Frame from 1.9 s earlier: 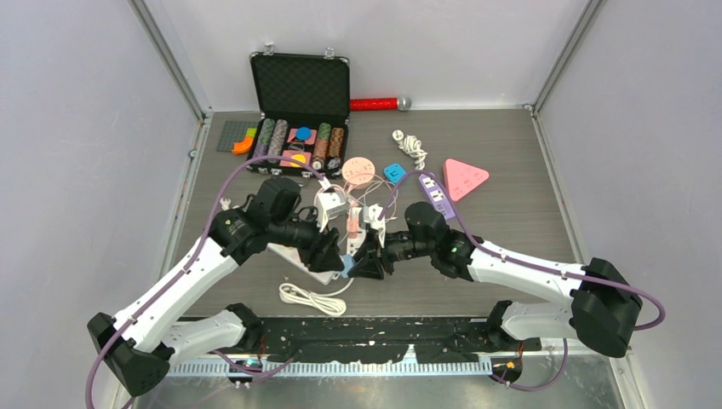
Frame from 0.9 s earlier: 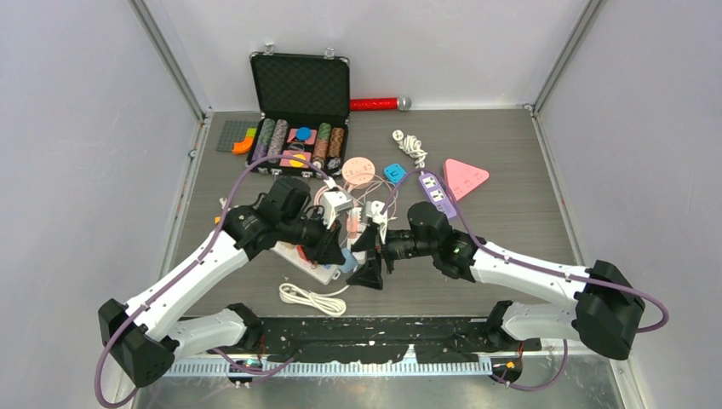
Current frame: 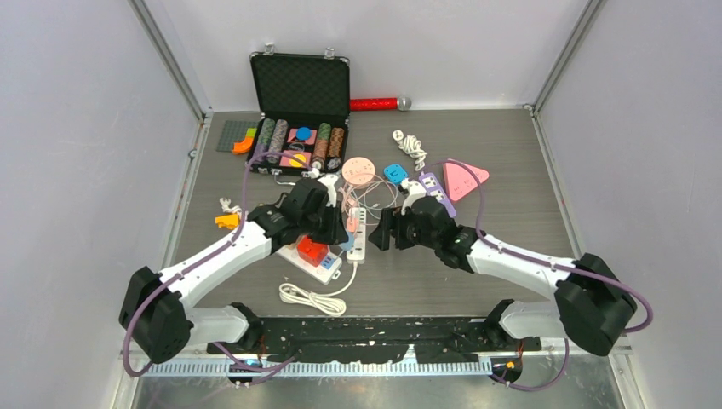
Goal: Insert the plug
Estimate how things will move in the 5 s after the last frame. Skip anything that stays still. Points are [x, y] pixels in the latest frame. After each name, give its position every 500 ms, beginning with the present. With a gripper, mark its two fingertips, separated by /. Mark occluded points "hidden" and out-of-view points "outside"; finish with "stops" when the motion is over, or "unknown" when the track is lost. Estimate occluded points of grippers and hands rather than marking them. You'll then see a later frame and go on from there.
robot's left gripper: [341, 237]/[345, 238] [342, 234]/[346, 235] [342, 231]/[346, 232] [341, 237]/[345, 237] [346, 238]/[350, 238] [344, 240]/[349, 240] [347, 242]/[352, 242] [350, 244]/[355, 244] [351, 246]/[357, 247] [332, 222]/[367, 226] [314, 195]/[350, 203]
robot's right gripper: [370, 237]/[390, 232] [355, 227]/[372, 226] [365, 229]/[367, 229] [374, 221]/[375, 221] [376, 222]/[377, 222] [378, 223]/[379, 223] [378, 223]/[379, 223] [380, 222]/[381, 222] [383, 223]/[384, 223] [380, 218]/[404, 220] [405, 181]/[428, 186]

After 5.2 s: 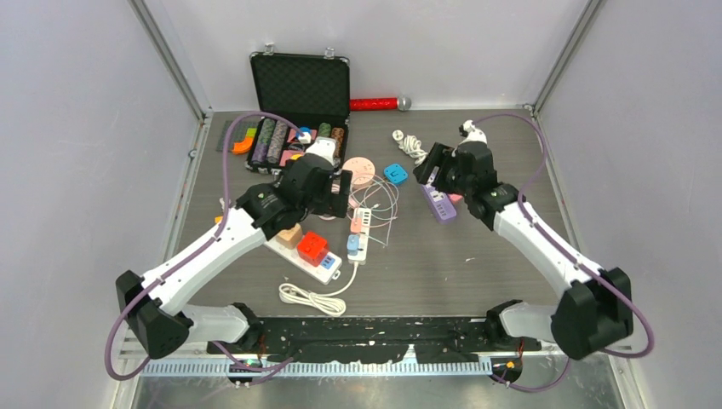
pink triangular socket: [463, 181] [462, 181] [461, 181] [461, 183] [460, 200] [459, 214] [459, 214] [458, 214] [456, 215] [454, 217] [443, 211]
purple power strip: [438, 199] [438, 198] [438, 197] [437, 197] [421, 199] [404, 202] stops
robot's left gripper: [308, 193]/[344, 201] [312, 206]/[346, 215] [310, 200]/[345, 212] [328, 181]/[361, 196] [335, 178]/[367, 193] [350, 183]/[381, 195] [414, 173]/[443, 178] [414, 198]/[440, 199] [430, 221]/[447, 219] [440, 213]/[444, 212] [428, 202]/[432, 202]
robot's right gripper: [416, 171]/[439, 178] [432, 184]/[459, 192] [439, 163]/[468, 172] [438, 161]/[466, 158] [421, 196]/[449, 188] [440, 174]/[471, 179] [445, 187]/[471, 200] [448, 193]/[469, 208] [447, 194]/[463, 213] [448, 189]/[465, 211] [445, 184]/[465, 201]

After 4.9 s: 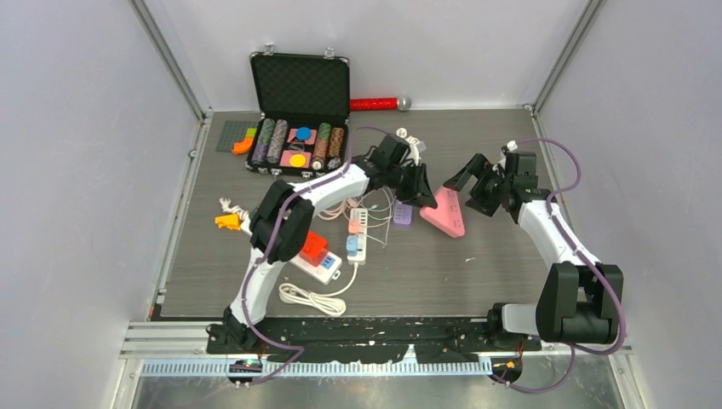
pink triangular socket: [444, 214] [428, 189] [426, 182] [420, 185] [423, 181] [424, 180] [423, 180] [423, 182] [422, 187] stops
robot's left gripper: [430, 206]/[435, 205] [412, 183]/[416, 182] [411, 177]/[413, 175] [392, 171]/[411, 168] [384, 175]/[403, 171] [386, 181]/[404, 175] [386, 184]/[405, 178] [394, 180]/[407, 176] [398, 185]/[409, 181] [393, 188]/[404, 184] [392, 188]/[401, 185]
robot's right gripper: [446, 185]/[466, 202] [433, 185]/[448, 197] [430, 173]/[432, 177] [428, 175]/[430, 180] [430, 173]/[433, 180] [430, 170]/[432, 177] [429, 172]/[432, 178] [431, 176]/[436, 185] [419, 180]/[432, 192] [411, 181]/[430, 190] [411, 181]/[430, 189]

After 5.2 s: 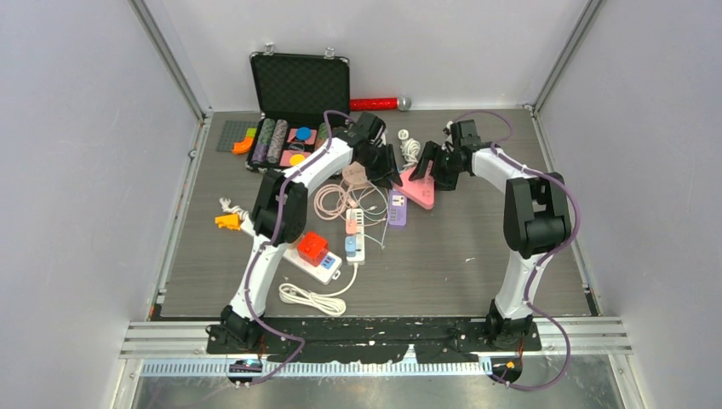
pink triangular socket: [417, 186] [417, 186] [421, 188] [425, 190] [425, 190] [425, 193] stops
blue square plug adapter: [388, 175] [389, 175] [388, 173] [387, 172] [387, 172] [388, 173] [389, 175] [389, 158] [392, 138] [398, 137] [398, 136]
robot's left gripper: [393, 188]/[401, 185] [389, 185]/[398, 182] [380, 160]/[394, 157] [357, 151]/[373, 148] [335, 166]/[352, 162] [333, 168]/[350, 165] [332, 170]/[348, 166] [331, 176]/[350, 173] [343, 140]/[366, 137] [370, 138]/[389, 136] [392, 134]/[394, 134]
robot's right gripper: [411, 181]/[430, 190] [408, 179]/[432, 188] [416, 176]/[444, 185] [407, 156]/[435, 158] [380, 156]/[400, 153] [376, 162]/[402, 165] [380, 170]/[404, 174] [381, 165]/[401, 168] [392, 97]/[415, 107] [393, 121]/[414, 136] [389, 120]/[408, 137]

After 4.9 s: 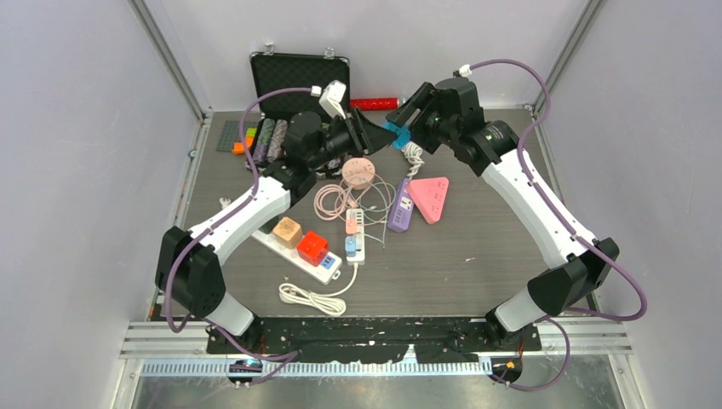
blue square plug adapter: [398, 134] [398, 145] [397, 153] [392, 142] [391, 140] [392, 141] [394, 145] [415, 160] [444, 182] [445, 194] [445, 193]
robot's left gripper: [388, 135]/[395, 134] [392, 143]/[392, 143] [391, 153]/[391, 153] [385, 141]/[385, 140] [381, 133]/[381, 133] [385, 136]/[385, 136] [385, 138]/[385, 138] [369, 148]/[385, 143] [387, 185]/[408, 180] [389, 184]/[410, 179] [388, 191]/[408, 186]
robot's right gripper: [389, 118]/[408, 135] [393, 132]/[414, 150] [390, 146]/[400, 145] [390, 144]/[391, 142] [391, 142]/[391, 142] [386, 145]/[388, 145] [384, 147]/[384, 147] [405, 155]/[408, 157] [445, 183]/[451, 186] [443, 192]/[448, 195] [441, 190]/[446, 193]

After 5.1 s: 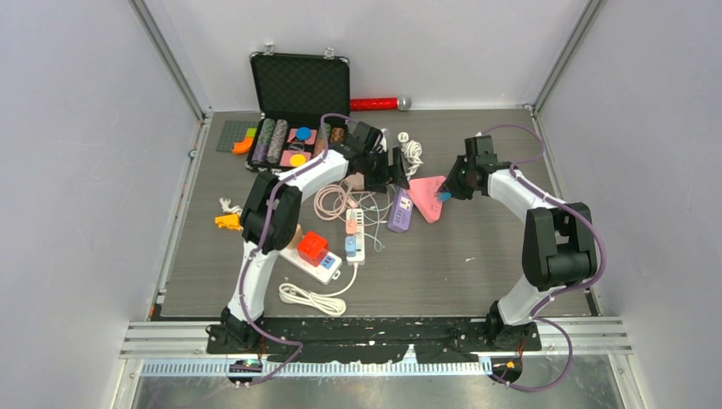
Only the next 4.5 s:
robot's left gripper: [388, 191]/[408, 186] [387, 193]/[408, 188] [394, 200]/[410, 196] [396, 201]/[405, 199] [394, 201]/[411, 197] [381, 165]/[408, 162] [312, 166]/[342, 164] [228, 190]/[263, 180] [185, 207]/[222, 192] [178, 220]/[215, 204]
robot's right gripper: [440, 190]/[445, 193] [438, 191]/[443, 194] [433, 189]/[438, 192] [430, 188]/[435, 190] [427, 187]/[436, 191] [430, 156]/[458, 169] [468, 148]/[500, 164] [505, 162]/[536, 182] [548, 174]/[581, 202] [570, 181]/[602, 212]

